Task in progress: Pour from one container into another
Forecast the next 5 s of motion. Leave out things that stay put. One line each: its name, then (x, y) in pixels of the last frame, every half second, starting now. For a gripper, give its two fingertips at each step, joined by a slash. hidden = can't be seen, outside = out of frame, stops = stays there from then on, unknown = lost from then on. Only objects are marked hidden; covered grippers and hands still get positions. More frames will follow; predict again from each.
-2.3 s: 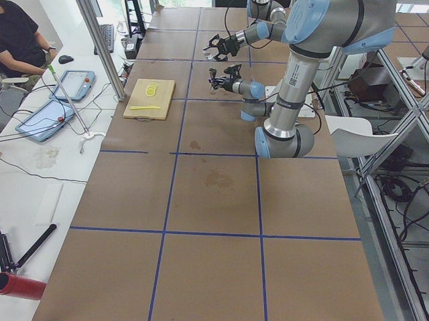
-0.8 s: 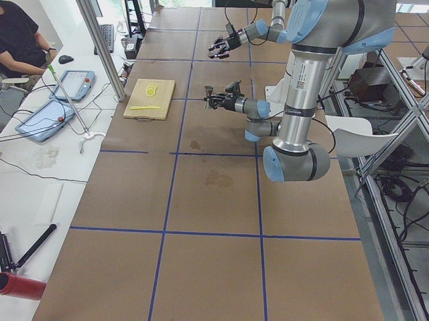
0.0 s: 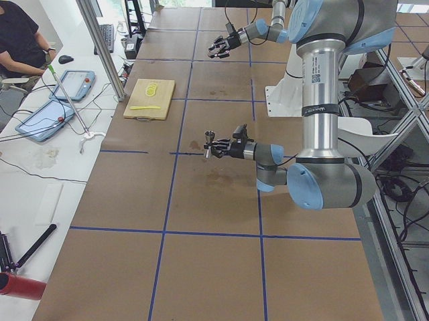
steel jigger: (209, 144) (210, 157) (212, 167) (215, 170) (219, 173) (220, 173) (222, 172) stops
robot's left gripper: (204, 145)/(206, 143) (206, 161)/(208, 158) (208, 170)/(209, 166) (212, 175)/(213, 172) (215, 176)/(216, 173) (217, 175)/(218, 172) (219, 175)/(220, 172) stops

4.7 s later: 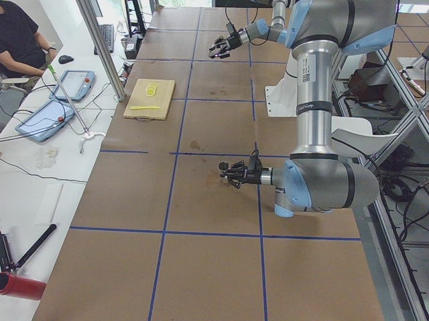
robot's left gripper: (220, 175)/(221, 171) (221, 175)/(222, 171) (222, 175)/(223, 171) (223, 174)/(224, 171) (223, 175)/(224, 171) (222, 176)/(225, 169) (224, 180)/(228, 165) (225, 180)/(231, 165) (229, 181)/(237, 166) (236, 191)/(246, 177) (236, 207)/(247, 192)

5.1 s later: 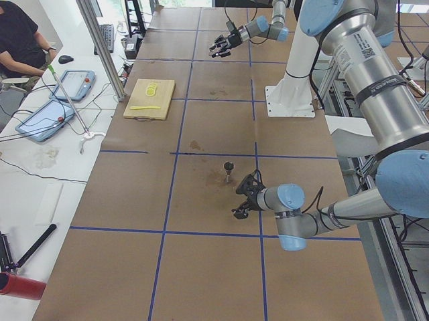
robot's left gripper: (234, 210)/(245, 194) (190, 213)/(203, 199) (165, 208)/(178, 191) (172, 195)/(183, 177) (177, 201)/(188, 181) (180, 211)/(189, 190) (176, 213)/(185, 193) stops
robot's right gripper: (210, 56)/(208, 51) (210, 55)/(208, 50) (211, 53)/(210, 49) (212, 54)/(212, 50) (213, 52)/(213, 48) (212, 54)/(212, 50) (212, 55)/(212, 51) (214, 59)/(214, 55) (216, 60)/(215, 56) stops

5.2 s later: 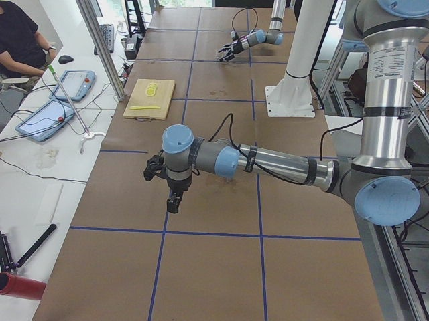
robot's left gripper: (175, 212)/(185, 191) (175, 212)/(185, 191) (175, 211)/(185, 191) (173, 208)/(183, 188) (175, 210)/(184, 190) (187, 218)/(195, 196) (196, 223)/(203, 200) (197, 223)/(205, 200) (197, 223)/(204, 200) stops
robot's right gripper: (218, 61)/(217, 54) (224, 59)/(222, 52) (233, 48)/(230, 42) (224, 34)/(222, 29) (209, 15)/(207, 10) (206, 3)/outside (209, 4)/(208, 0) stops

